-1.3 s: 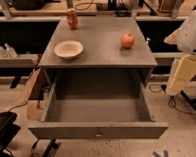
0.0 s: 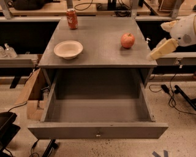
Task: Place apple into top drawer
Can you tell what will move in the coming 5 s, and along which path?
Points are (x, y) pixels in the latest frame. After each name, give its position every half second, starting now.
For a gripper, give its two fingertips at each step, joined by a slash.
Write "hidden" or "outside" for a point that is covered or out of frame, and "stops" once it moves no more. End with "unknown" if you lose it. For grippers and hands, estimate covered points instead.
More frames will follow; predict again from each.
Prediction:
red apple: (128, 41) (128, 41) (128, 41) (128, 41) (128, 41) (124, 41) (123, 41) (122, 40) (122, 42) (122, 46) (122, 49)
robot gripper with yellow fingers: (149, 58)/(162, 26) (143, 54)/(160, 27) (138, 50)/(158, 28) (125, 47)/(143, 28) (117, 47)/(133, 29) (116, 45)/(126, 33) (116, 44)/(123, 35) (116, 43)/(122, 34) (115, 45)/(122, 36) (115, 50)/(121, 38) (114, 54)/(121, 40)

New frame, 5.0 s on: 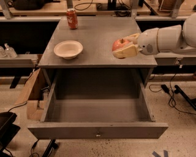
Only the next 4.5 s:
red apple: (122, 49) (119, 52) (111, 67) (103, 82) (101, 90) (98, 97) (97, 100) stops
robot gripper with yellow fingers: (114, 54)/(121, 40) (111, 57)/(118, 44) (104, 72)/(110, 59) (97, 88)/(103, 75) (95, 96)/(100, 82) (93, 104)/(97, 90) (92, 107)/(96, 93) (92, 107)/(95, 94) (92, 110)/(97, 91) (92, 112)/(99, 88)

